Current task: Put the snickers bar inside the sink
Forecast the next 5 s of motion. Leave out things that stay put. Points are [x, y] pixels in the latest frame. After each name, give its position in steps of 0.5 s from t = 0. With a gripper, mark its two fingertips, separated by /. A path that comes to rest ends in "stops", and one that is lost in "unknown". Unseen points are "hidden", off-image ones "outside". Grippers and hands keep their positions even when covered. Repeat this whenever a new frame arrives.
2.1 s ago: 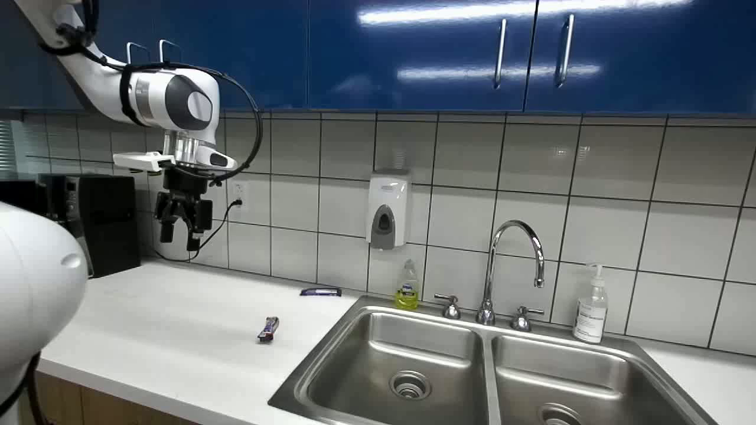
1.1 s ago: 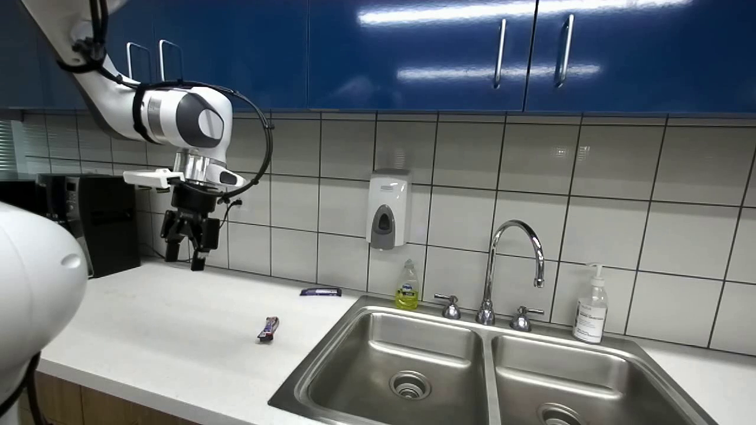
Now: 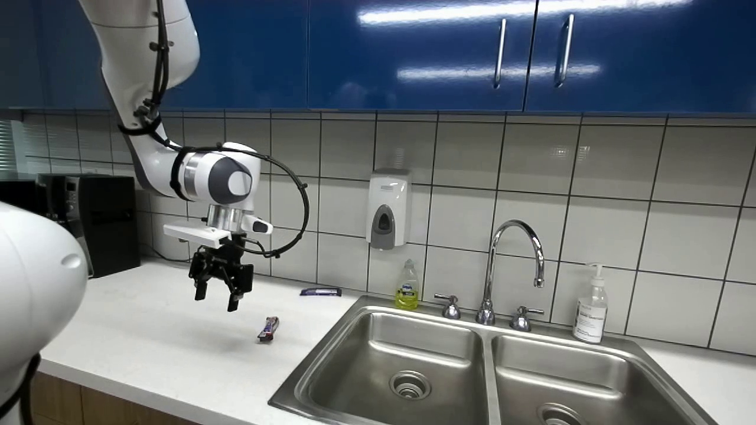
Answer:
Snickers bar: [268, 329] [268, 329] [268, 329] [268, 329] [268, 329] [268, 329] [268, 329] [268, 329] [269, 329] [272, 328] [283, 323]
gripper: [233, 310]/[201, 300] [255, 312]/[225, 305] [273, 313]/[243, 307] [282, 319]/[251, 314] [288, 320]/[257, 315] [290, 323]/[258, 318] [290, 329]/[258, 324] [289, 332]/[257, 327] [280, 335]/[264, 333] [275, 335]/[269, 334] [277, 326]/[272, 325]

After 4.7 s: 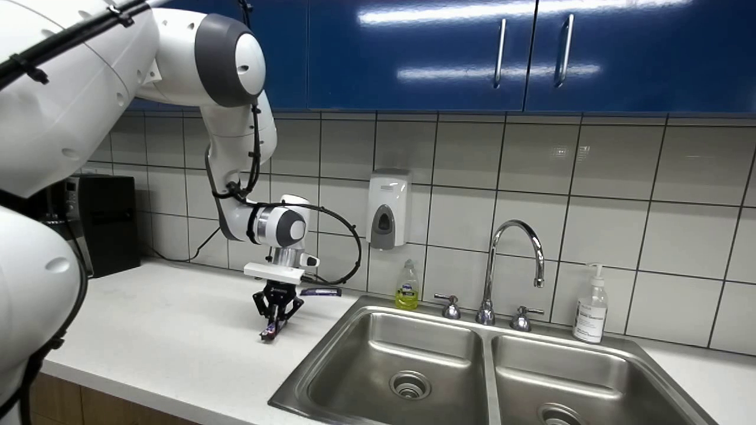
Snickers bar: [273, 328] [289, 321] [305, 314] [324, 311] [349, 316] [368, 321] [373, 323] [374, 327] [379, 342] [394, 371] [399, 382]
gripper: [275, 334]/[270, 333] [279, 320]/[274, 319] [294, 313]/[289, 312] [326, 319]/[322, 317] [353, 325]/[349, 322] [369, 331]/[366, 328] [372, 333]/[368, 329] [372, 333]/[368, 329] [377, 351]/[373, 347] [394, 381]/[391, 377] [398, 399]/[395, 395]

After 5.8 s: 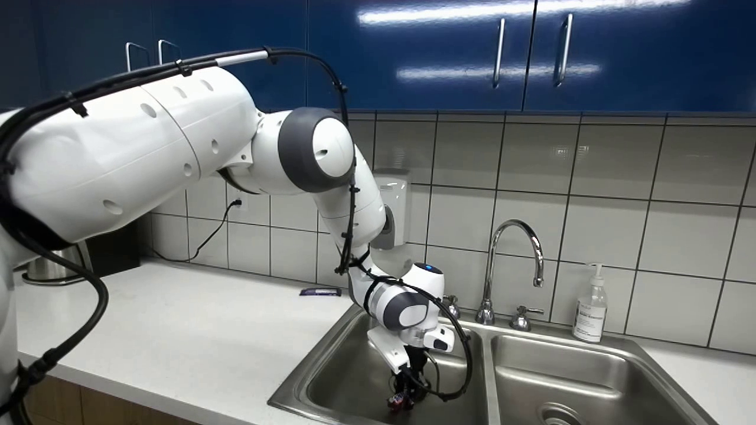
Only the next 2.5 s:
gripper: [409, 410]/[399, 398] [419, 401]/[398, 378] [422, 377]/[398, 360] [400, 367]/[371, 355] [368, 378]/[335, 365] [341, 384]/[304, 370]

